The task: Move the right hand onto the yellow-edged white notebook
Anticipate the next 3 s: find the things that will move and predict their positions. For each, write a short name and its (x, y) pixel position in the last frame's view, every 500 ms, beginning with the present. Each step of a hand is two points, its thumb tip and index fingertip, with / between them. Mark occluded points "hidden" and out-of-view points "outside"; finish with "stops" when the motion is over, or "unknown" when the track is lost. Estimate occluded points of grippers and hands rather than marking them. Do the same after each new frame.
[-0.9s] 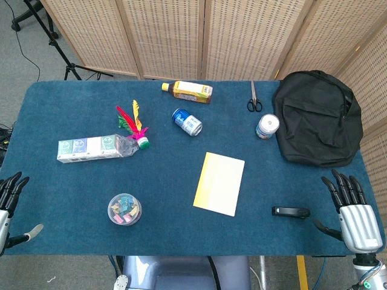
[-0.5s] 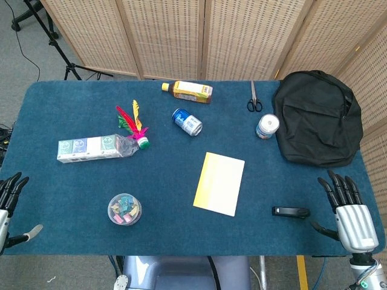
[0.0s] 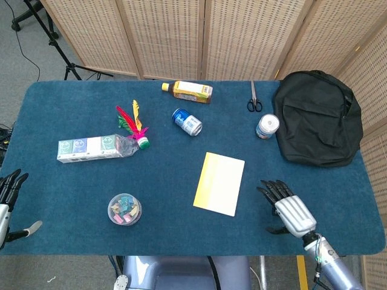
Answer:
black stapler: (291, 212) (291, 212) (291, 206) (273, 186) (233, 170) (220, 174) (220, 176)
right robot hand: (267, 229)/(257, 188) (270, 223)/(260, 192) (274, 211)/(271, 191) (260, 192)/(256, 173) (222, 180)/(215, 158) (211, 188)/(201, 161) (210, 190)/(196, 154)

